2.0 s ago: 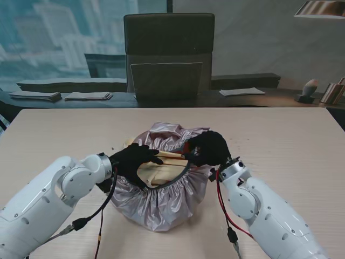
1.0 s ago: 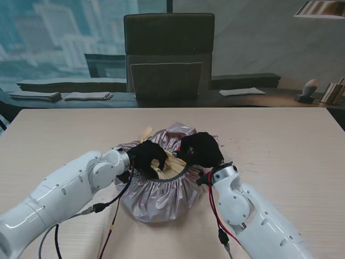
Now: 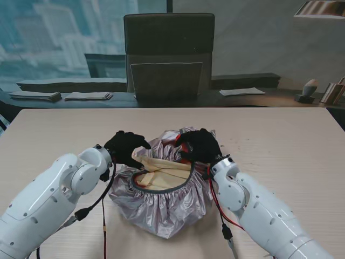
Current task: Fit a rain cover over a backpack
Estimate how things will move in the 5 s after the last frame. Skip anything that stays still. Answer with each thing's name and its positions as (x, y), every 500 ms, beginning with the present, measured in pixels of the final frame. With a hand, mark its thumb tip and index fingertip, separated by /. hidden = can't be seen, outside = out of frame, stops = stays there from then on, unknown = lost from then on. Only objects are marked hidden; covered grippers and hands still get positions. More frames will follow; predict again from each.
shiny lilac rain cover: (164, 183) (166, 182) (168, 180) (169, 180) (170, 180) (171, 180) (174, 181) (177, 182) (181, 183) stops
pale yellow backpack: (163, 180) (165, 179) (167, 179) (167, 179) (168, 179) (170, 180) (173, 180) (176, 181) (180, 182) stops
left hand: (142, 167)/(150, 148) (137, 174)/(141, 158) (132, 180)/(132, 168) (134, 180)/(133, 168) (137, 173)/(137, 164) (140, 168)/(140, 161) (144, 168)/(144, 161) (146, 168)/(147, 160) (130, 161)/(141, 149) (138, 161)/(152, 137) (143, 162)/(157, 151)
right hand: (180, 154)/(176, 144) (185, 151)/(181, 135) (191, 149)/(186, 126) (179, 161)/(174, 138) (167, 172)/(162, 149) (157, 181)/(153, 160) (155, 181)/(150, 163) (153, 176)/(150, 162) (156, 173)/(154, 159) (159, 168)/(157, 154) (158, 168)/(157, 155)

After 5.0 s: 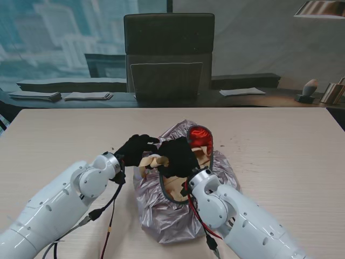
shiny lilac rain cover: (184, 183) (183, 180) (180, 175) (178, 171) (181, 172) (172, 169) (164, 168) (166, 174) (167, 180) stops
pale yellow backpack: (182, 181) (181, 178) (179, 172) (178, 168) (180, 170) (171, 166) (164, 165) (165, 171) (165, 176) stops
left hand: (143, 162)/(157, 151) (142, 162)/(147, 153) (134, 159)/(137, 150) (128, 155)/(130, 145) (130, 146)/(133, 138) (120, 143)/(123, 135) (114, 137)/(118, 128) (129, 157)/(136, 136) (127, 165)/(135, 132) (139, 148)/(137, 113) (151, 158)/(150, 127)
right hand: (158, 168)/(157, 155) (168, 154)/(169, 140) (182, 150)/(182, 136) (189, 150)/(187, 136) (167, 173)/(160, 154) (170, 163)/(168, 134) (179, 159)/(179, 133) (183, 157)/(184, 131) (186, 154)/(186, 128) (186, 153)/(186, 126) (187, 152)/(184, 129)

